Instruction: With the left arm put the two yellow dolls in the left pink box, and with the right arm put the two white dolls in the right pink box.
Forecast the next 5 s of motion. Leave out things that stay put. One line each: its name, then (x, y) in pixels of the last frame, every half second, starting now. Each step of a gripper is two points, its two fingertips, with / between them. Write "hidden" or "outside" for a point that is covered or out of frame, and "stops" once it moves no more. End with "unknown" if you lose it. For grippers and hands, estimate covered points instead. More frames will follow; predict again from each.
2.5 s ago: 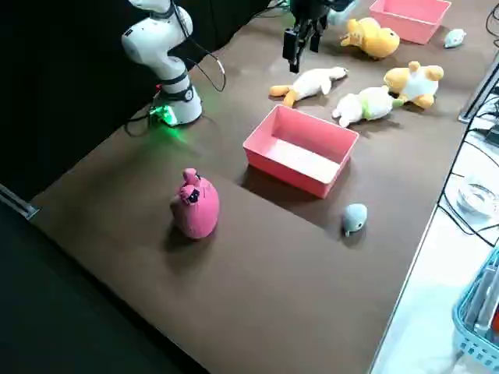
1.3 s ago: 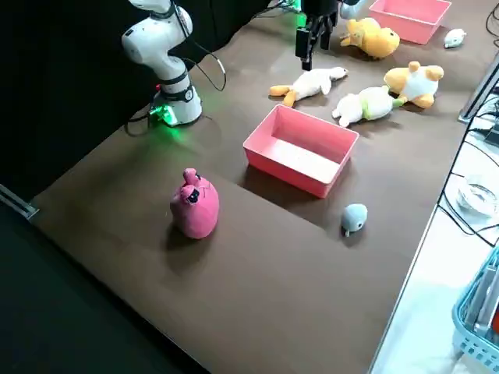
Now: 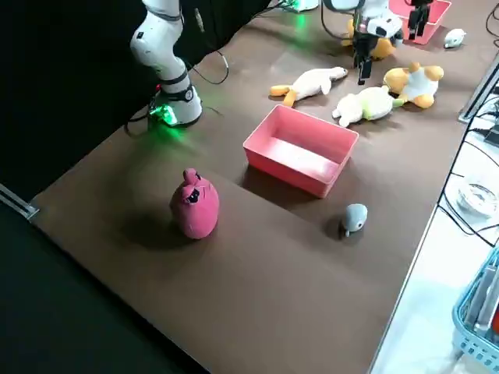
white plush doll with green trim: (366, 105) (366, 106) (366, 106) (366, 106) (350, 105) (327, 105) (304, 104) (296, 121) (289, 138) stops
yellow plush doll with pale shirt: (414, 84) (415, 85) (416, 86) (418, 86) (420, 72) (423, 50) (426, 29) (423, 17) (421, 5) (410, 5) (404, 7)
robot's left gripper: (413, 38)/(420, 35) (405, 62)/(411, 59) (401, 73)/(406, 70) (406, 73)/(408, 72) (408, 69)/(408, 69) (410, 44)/(411, 43) (420, 10)/(420, 9) outside outside outside outside
robot's right gripper: (361, 83)/(356, 67) (363, 101)/(355, 87) (366, 106)/(358, 92) (364, 110)/(357, 99) (359, 106)/(357, 104) (350, 84)/(349, 82) (298, 104)/(296, 101) (286, 130)/(284, 127) (281, 141)/(280, 139) (295, 131)/(284, 115) (318, 87)/(303, 71)

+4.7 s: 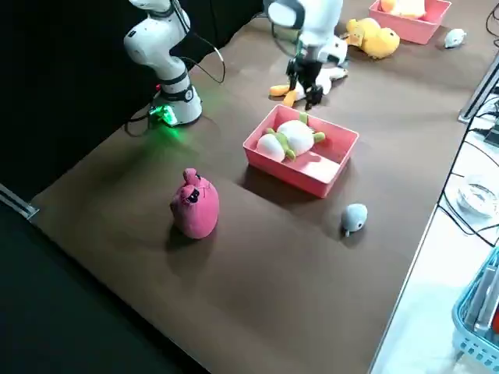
white plush goose with orange feet: (310, 84) (310, 84) (310, 84) (315, 84) (320, 85) (326, 85) (314, 118) (308, 136) (308, 142) (307, 149) (307, 150)
yellow plush animal: (372, 38) (372, 38) (372, 38) (375, 30) (379, 20) (383, 11) (398, 4) (404, 3) (405, 5) stops
robot's left gripper: outside (398, 3)/outside (386, 35)/(393, 27) (384, 40)/(390, 33) (385, 37)/(386, 35) (392, 13)/(394, 11) outside outside outside (420, 2)/outside (422, 3)/outside
robot's right gripper: (307, 111)/(292, 93) (322, 78)/(308, 65) (319, 81)/(307, 70) (318, 86)/(310, 79) (317, 82)/(314, 80) (328, 76)/(327, 74) (310, 117)/(310, 114) (308, 141)/(308, 139) (310, 153)/(310, 150) (315, 143)/(311, 128) (313, 101)/(312, 81)

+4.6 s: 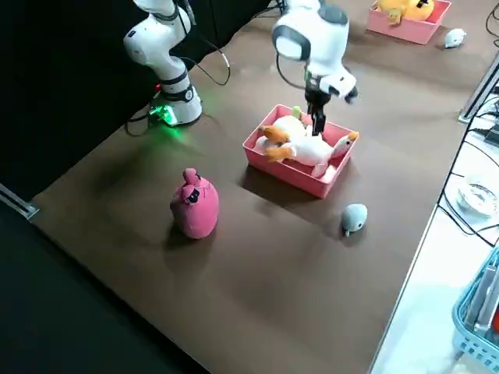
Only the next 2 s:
robot's left gripper: (418, 5)/outside outside outside outside outside
robot's right gripper: (315, 136)/(311, 118) (311, 89)/(313, 69) (301, 66)/(312, 47) (294, 58)/(309, 40) (299, 66)/(315, 47)

